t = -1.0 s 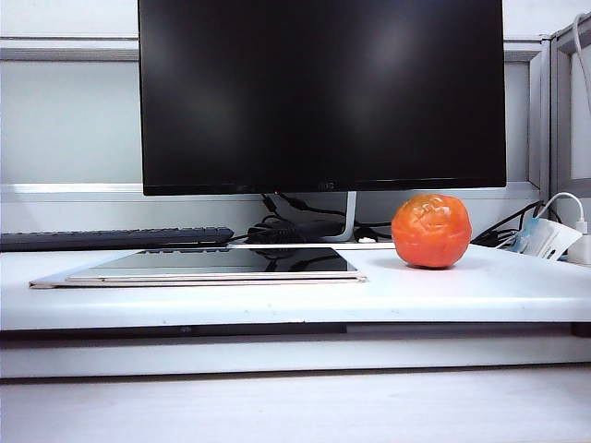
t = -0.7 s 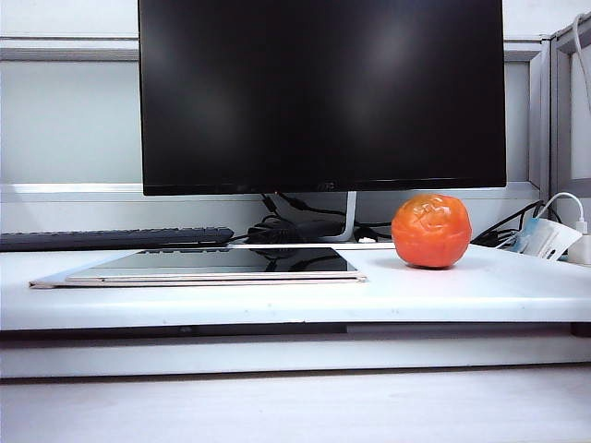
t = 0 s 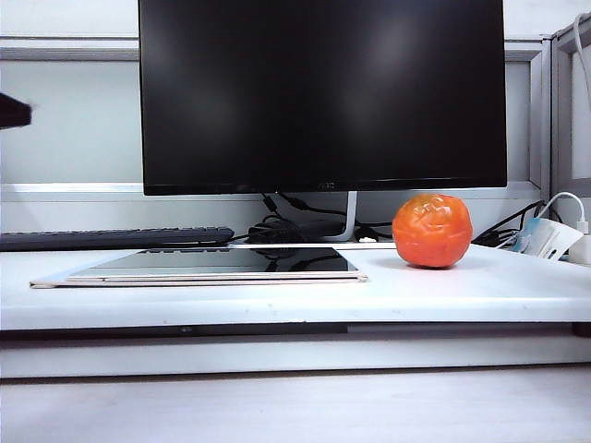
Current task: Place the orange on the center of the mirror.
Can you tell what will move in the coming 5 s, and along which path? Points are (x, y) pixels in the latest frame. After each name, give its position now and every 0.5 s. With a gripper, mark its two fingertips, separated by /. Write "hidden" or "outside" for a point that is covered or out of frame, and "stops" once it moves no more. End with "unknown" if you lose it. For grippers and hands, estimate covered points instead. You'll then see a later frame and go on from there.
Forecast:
orange: (431, 231) (431, 231) (431, 231) (433, 229) (426, 202) (285, 148) (230, 201) (233, 223) stops
robot's left gripper: (36, 116)/(36, 116) (36, 116)/(36, 116) (36, 115)/(36, 115) (36, 115)/(36, 115) (31, 118)/(31, 118) outside outside stops
robot's right gripper: outside outside (420, 140)/(480, 154) (383, 236)/(439, 241) (380, 216)/(425, 226) (236, 148)/(282, 168) (174, 216)/(225, 229) (184, 239)/(238, 247) (182, 240)/(248, 248) (183, 216)/(249, 226) (201, 120)/(265, 139)

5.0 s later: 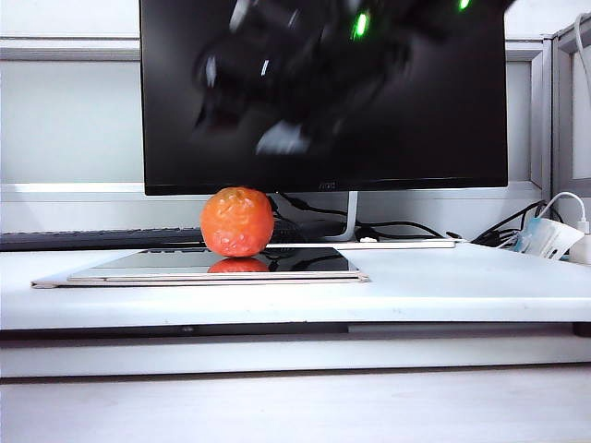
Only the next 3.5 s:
robot's right gripper: (193, 130)/(257, 149) (352, 56)/(355, 56) (522, 46)/(527, 45) (546, 33)/(550, 32) outside outside outside outside

